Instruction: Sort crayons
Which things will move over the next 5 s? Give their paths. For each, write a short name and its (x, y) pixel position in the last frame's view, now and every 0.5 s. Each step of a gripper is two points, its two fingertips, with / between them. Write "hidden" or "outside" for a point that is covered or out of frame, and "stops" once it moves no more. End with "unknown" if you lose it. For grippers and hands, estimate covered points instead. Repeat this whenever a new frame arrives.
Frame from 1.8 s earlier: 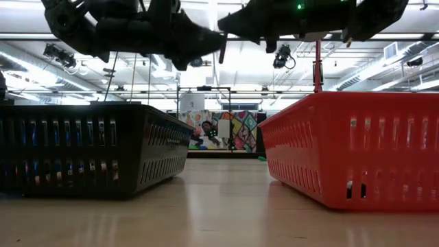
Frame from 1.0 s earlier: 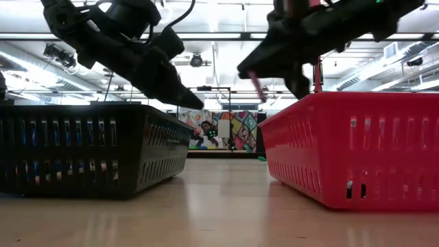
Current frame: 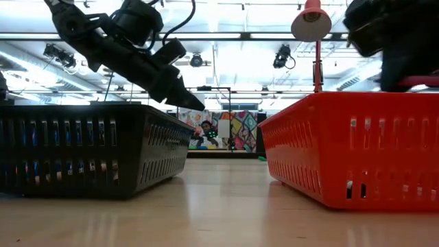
robot's left gripper: (202, 107)/(204, 108) (200, 108)/(202, 110) (200, 108)/(202, 110) (187, 126)/(189, 128) (159, 134)/(160, 136) (127, 143)/(130, 146) (123, 150)/(125, 152) (123, 151)/(125, 152) (133, 150)/(134, 152) (129, 157)/(131, 160) (128, 160)/(129, 162)
robot's right gripper: (384, 93)/(388, 97) outside outside (353, 91)/(358, 97) (284, 73)/(287, 76) (247, 74)/(250, 76) (234, 78)/(236, 81) stops

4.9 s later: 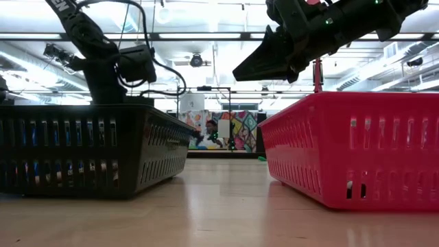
gray marker with dark cap: hidden hidden hidden hidden (186, 99) (204, 58) (214, 38) (218, 46) (222, 53) (227, 65) (264, 71)
robot's left gripper: (128, 160)/(130, 162) (122, 162)/(122, 164) (124, 162)/(124, 162) (140, 145)/(140, 145) (190, 99)/(190, 99) (207, 52)/(207, 51) (217, 32)/(217, 31) (221, 25)/(222, 23) (220, 47)/(221, 42) (200, 99)/(198, 97) (197, 103)/(196, 103)
robot's right gripper: (233, 75)/(235, 78) (233, 75)/(235, 77) (233, 74)/(235, 77) (234, 78)/(237, 80) (224, 56)/(229, 61) (215, 26)/(220, 33) (214, 9)/(218, 15) (215, 11)/(218, 15) (217, 28)/(218, 29) (217, 47)/(218, 49) (229, 50)/(230, 55)

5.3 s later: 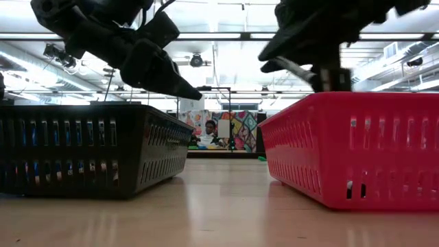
gray marker with dark cap: (298, 71) hidden hidden hidden (401, 183) stops
robot's left gripper: (201, 96)/(200, 97) (206, 86)/(205, 86) (205, 91)/(205, 91) (203, 94)/(203, 95) (177, 120)/(177, 122) (137, 134)/(138, 139) (129, 141)/(132, 144) (127, 154)/(130, 156) (125, 161)/(126, 162) (125, 162)/(125, 162) (132, 147)/(132, 147)
robot's right gripper: (259, 62)/(261, 68) (298, 81)/(301, 86) (314, 122)/(317, 125) (308, 115)/(316, 124) (266, 92)/(271, 95) (234, 102)/(237, 102) (220, 112)/(223, 113) (216, 107)/(218, 109) stops

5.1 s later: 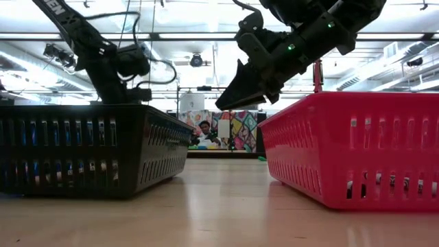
gray marker with black cap: hidden (180, 110) (188, 94) (195, 73) (200, 54) (201, 39) (200, 29) (202, 30) (205, 41) (223, 66) (268, 75)
robot's left gripper: (137, 143)/(137, 143) (171, 121)/(171, 121) (193, 91)/(193, 91) (203, 63)/(203, 62) (207, 47)/(207, 46) (207, 30)/(207, 29) (207, 17)/(206, 15) (208, 22)/(206, 19) (200, 61)/(196, 58) (186, 91)/(184, 90) (187, 91)/(184, 91)
robot's right gripper: (216, 105)/(219, 108) (214, 96)/(218, 98) (206, 83)/(214, 86) (197, 55)/(205, 60) (195, 36)/(202, 42) (193, 18)/(196, 21) (193, 4)/(195, 6) (194, 4)/(194, 5) (194, 20)/(195, 21) (194, 43)/(195, 46) (230, 78)/(231, 82)

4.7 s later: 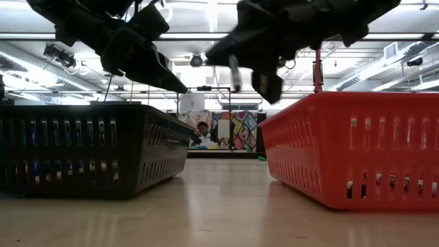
gray marker with dark cap: (401, 183) (401, 183) (401, 183) (401, 183) (401, 183) (401, 183) (401, 183) (401, 183) (401, 183) (407, 184) (416, 184)
gray marker with black cap: (235, 72) (289, 77) hidden hidden hidden hidden hidden hidden hidden hidden hidden
robot's left gripper: (186, 90)/(183, 90) (187, 92)/(185, 92) (188, 94)/(186, 95) (186, 97)/(184, 98) (177, 108)/(174, 110) stops
robot's right gripper: (206, 56)/(206, 59) (245, 71)/(246, 75) (307, 111)/(309, 115) (309, 95)/(314, 109) (282, 68)/(284, 78) (312, 75)/(308, 83) (332, 125)/(322, 128) (337, 135)/(323, 138) (345, 166)/(330, 165) (352, 185)/(341, 183) (349, 176)/(345, 175)

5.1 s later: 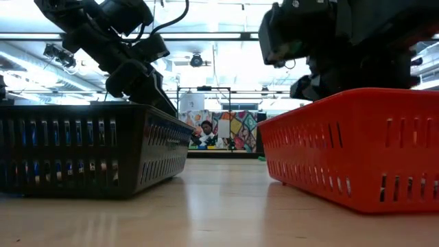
robot's left gripper: (175, 112)/(173, 113) (175, 112)/(173, 113) (176, 111)/(173, 113) (176, 111)/(174, 113) (163, 123)/(162, 124) (134, 138)/(134, 142) (124, 145)/(126, 147) (129, 143)/(131, 145) (128, 154)/(130, 157) (123, 156)/(125, 159) (120, 161)/(122, 162)
robot's right gripper: (346, 167)/(341, 167) (343, 132)/(337, 132) (333, 126)/(324, 125) (357, 127)/(340, 124) (304, 101)/(284, 96) (252, 108)/(249, 108) (221, 131)/(221, 130) (211, 124)/(211, 123) (208, 121)/(209, 121) stops

